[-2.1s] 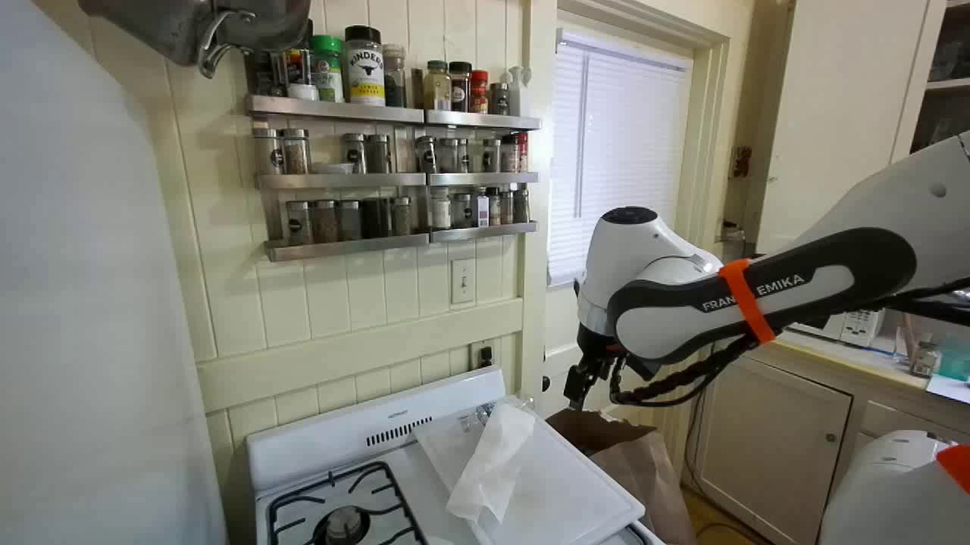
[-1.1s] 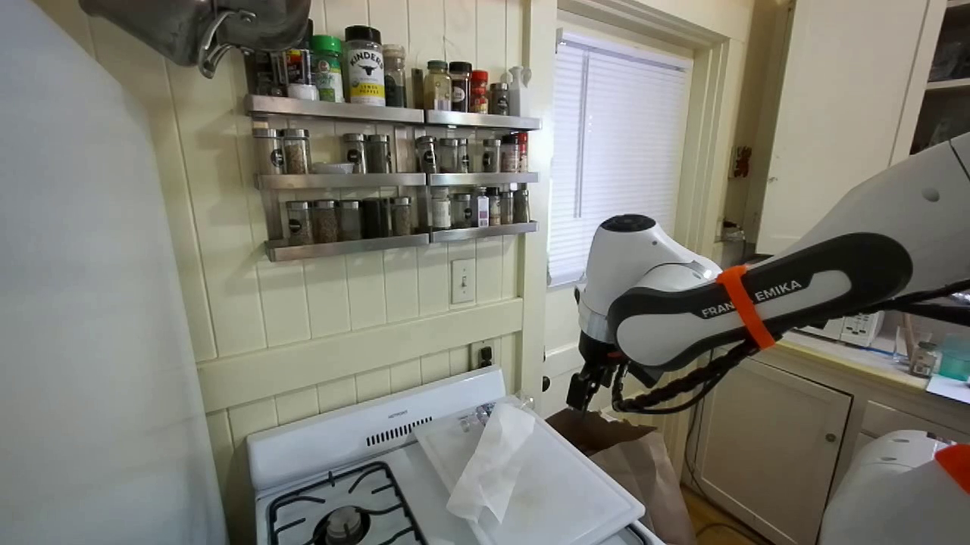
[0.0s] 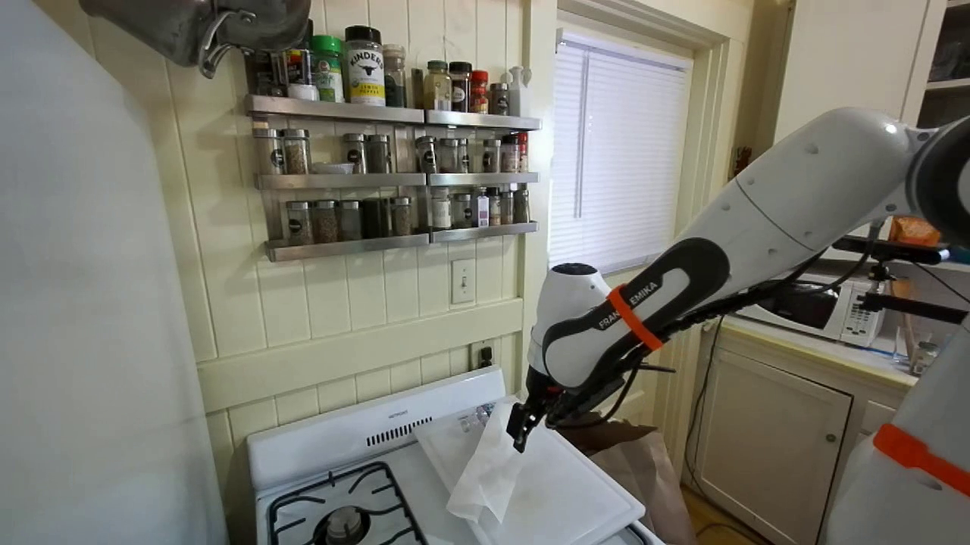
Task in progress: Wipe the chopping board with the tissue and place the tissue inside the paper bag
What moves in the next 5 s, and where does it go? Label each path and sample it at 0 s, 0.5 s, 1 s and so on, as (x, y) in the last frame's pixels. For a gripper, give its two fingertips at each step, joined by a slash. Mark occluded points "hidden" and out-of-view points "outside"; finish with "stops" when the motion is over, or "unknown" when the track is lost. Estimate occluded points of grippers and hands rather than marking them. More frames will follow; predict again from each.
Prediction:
white tissue: (491, 462) (491, 462) (490, 465) (489, 470) (488, 474) (470, 471) (464, 471) (477, 476) (493, 481) (521, 485) (513, 486)
gripper: (549, 427)/(521, 449) (544, 427)/(513, 446) (537, 439)/(500, 451) (521, 448)/(482, 455) (513, 456)/(475, 462) (501, 457)/(480, 460) (487, 463)/(486, 463) (494, 451)/(493, 451) (521, 462)/(521, 462) (548, 459)/(547, 459) (531, 460)/(531, 460)

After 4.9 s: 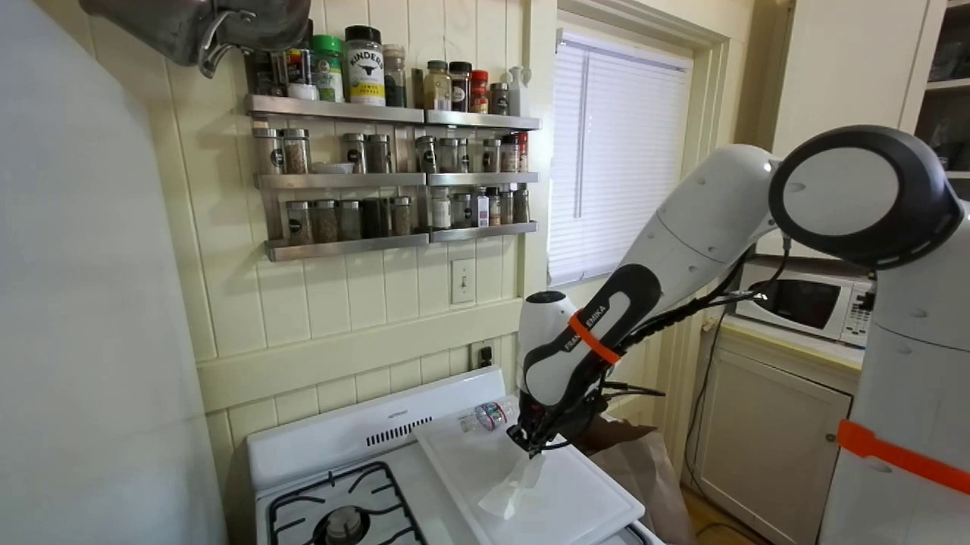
white tissue: (514, 486) (510, 486) (507, 487) (504, 486) (511, 459) (519, 433) (537, 410) (562, 399) (569, 411) (571, 427) hidden
gripper: (535, 460)/(535, 460) (508, 474)/(507, 474) (536, 457)/(535, 458) (526, 464)/(525, 464) (525, 454)/(524, 454) (543, 418)/(542, 418) (569, 390)/(569, 390) (601, 378)/(601, 378) (598, 398)/(597, 399) (587, 414)/(587, 414) (585, 436)/(585, 436)

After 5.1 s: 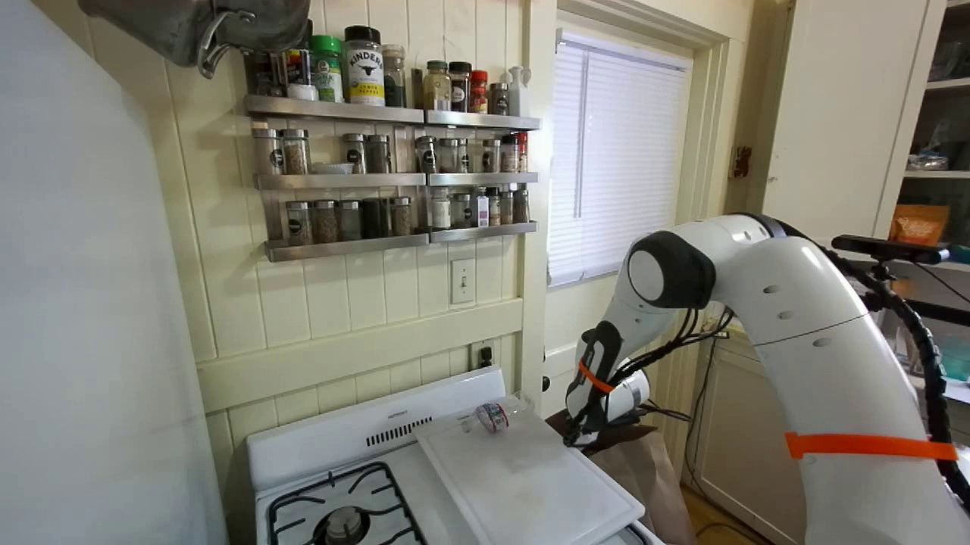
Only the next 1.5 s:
gripper: (587, 437)/(586, 437) (592, 435)/(592, 436) (599, 436)/(590, 439) (593, 402)/(567, 409)

